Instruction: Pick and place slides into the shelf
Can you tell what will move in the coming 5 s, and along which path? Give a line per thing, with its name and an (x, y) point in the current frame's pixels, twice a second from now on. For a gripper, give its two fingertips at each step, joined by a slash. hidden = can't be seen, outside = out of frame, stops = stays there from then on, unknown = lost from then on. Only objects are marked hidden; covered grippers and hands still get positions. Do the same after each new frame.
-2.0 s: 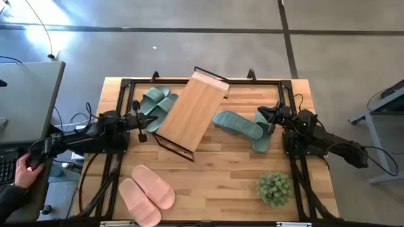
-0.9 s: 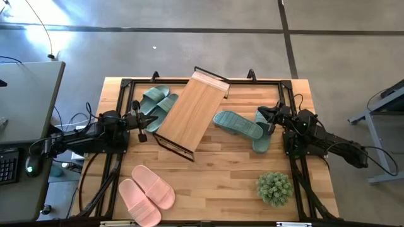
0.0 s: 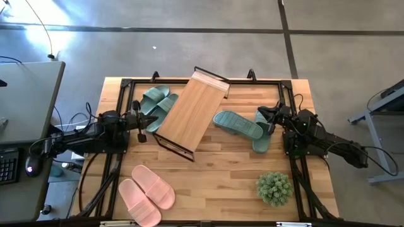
robot's left gripper: (159, 119)/(159, 119) (158, 118)/(158, 118) (106, 101)/(106, 101) (140, 107)/(140, 107) (151, 112)/(151, 112) (152, 113)/(152, 113) (152, 114)/(152, 114) (152, 115)/(152, 115) (153, 118)/(153, 118) (153, 120)/(153, 120) (153, 121)/(153, 121)
robot's right gripper: (257, 108)/(257, 108) (257, 108)/(257, 108) (258, 107)/(258, 107) (283, 90)/(283, 90) (306, 90)/(306, 90) (275, 99)/(275, 99) (265, 115)/(265, 115) (258, 138)/(258, 138) (259, 146)/(259, 144) (248, 146)/(252, 139) (246, 141)/(248, 134)

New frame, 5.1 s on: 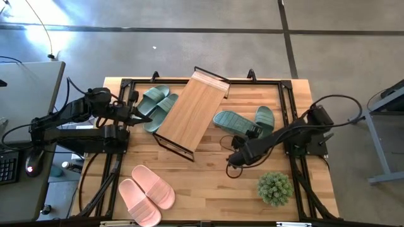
green slide sandal: (238, 125) (238, 125) (237, 124) (238, 125) (238, 138) (245, 154) (234, 132) (241, 128) (253, 129) stops
robot's right gripper: (246, 140)/(249, 133) (249, 138)/(252, 132) (249, 134)/(251, 131) (248, 131)/(249, 130) (252, 148)/(253, 147) (256, 158)/(256, 157) (239, 108)/(239, 108) (228, 113)/(228, 113) (259, 114)/(259, 114) (260, 132)/(260, 132) (253, 130)/(253, 126)

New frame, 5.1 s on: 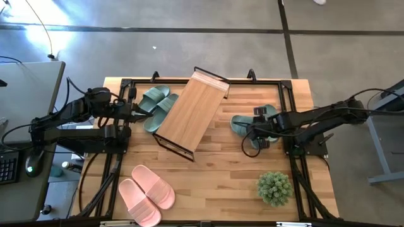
green slide sandal: (255, 129) (255, 129) (254, 129) (251, 127) (248, 126) (247, 126) (247, 126) (247, 126) (247, 127) (248, 128) (244, 125)
robot's right gripper: (253, 129)/(252, 123) (254, 128)/(253, 120) (251, 126)/(250, 119) (247, 125)/(247, 122) (244, 120)/(244, 120) (248, 126)/(248, 125) (246, 130)/(245, 122) (246, 125)/(244, 118) (244, 122)/(243, 118) (241, 119)/(241, 119) (244, 116)/(244, 116)

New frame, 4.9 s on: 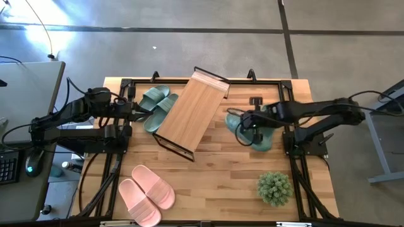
green slide sandal: (248, 131) (227, 103) (197, 101) (188, 111) stops
robot's right gripper: (245, 118)/(245, 118) (228, 82)/(228, 82) (187, 89)/(187, 89) (182, 101)/(182, 101) (184, 103)/(184, 103) (185, 104)/(185, 104) (185, 105)/(185, 105) (186, 105)/(185, 101) (188, 108)/(186, 104) (192, 109)/(190, 104) (203, 110)/(202, 106)

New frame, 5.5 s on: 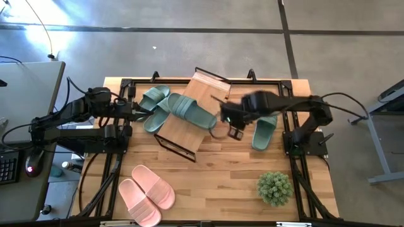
green slide sandal: (264, 127) (264, 127) (264, 127) (264, 127) (264, 127) (264, 127) (263, 128) (256, 120) (244, 90) (218, 67) (203, 81)
robot's left gripper: (155, 114)/(155, 114) (161, 116)/(161, 116) (165, 120)/(165, 120) (166, 118)/(166, 118) stops
robot's right gripper: (237, 123)/(239, 119) (267, 131)/(270, 128) (270, 133)/(273, 130) (269, 128)/(273, 124) (270, 127)/(276, 121) (273, 127)/(278, 123) (274, 124)/(275, 124) (264, 109)/(264, 109) (249, 74)/(249, 74) (216, 53)/(216, 53) (203, 70)/(203, 70)

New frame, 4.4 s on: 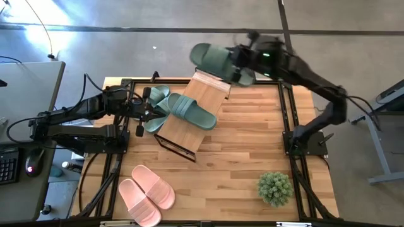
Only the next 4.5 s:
green slide sandal: (222, 64) (203, 79) (203, 85) (203, 90) (203, 95) stops
robot's right gripper: (223, 51)/(223, 51) (204, 67)/(204, 67) (204, 76)/(204, 76) (204, 83)/(204, 83) (204, 83)/(204, 83) (202, 85)/(202, 85) (202, 85)/(202, 85) (201, 86)/(202, 84) stops

